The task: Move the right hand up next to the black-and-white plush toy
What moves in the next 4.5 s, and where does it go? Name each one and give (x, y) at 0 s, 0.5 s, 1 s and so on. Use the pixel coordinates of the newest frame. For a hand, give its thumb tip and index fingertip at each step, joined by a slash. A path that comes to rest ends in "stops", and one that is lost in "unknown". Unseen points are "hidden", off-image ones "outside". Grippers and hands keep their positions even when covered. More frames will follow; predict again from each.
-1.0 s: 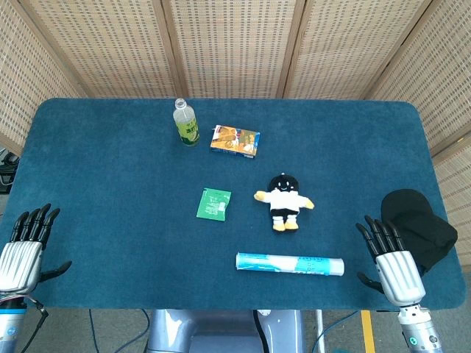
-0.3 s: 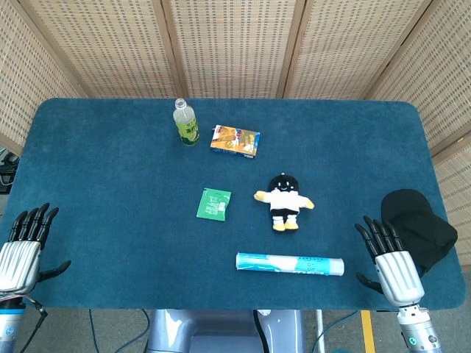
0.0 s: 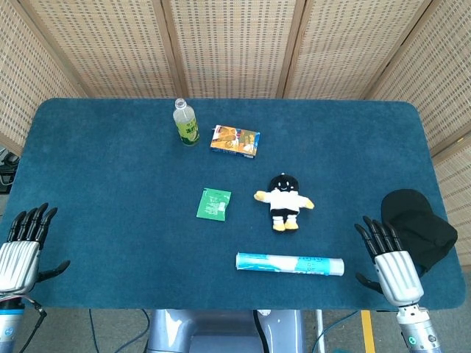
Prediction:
right robot hand: (356, 274)/(355, 224) (345, 262)/(342, 216) (332, 242)/(329, 204) (321, 224)/(318, 193) (315, 218)/(313, 191) (310, 213)/(309, 191) (308, 209)/(309, 191) (308, 208)/(309, 196) (307, 207)/(309, 199) (305, 207)/(307, 201)

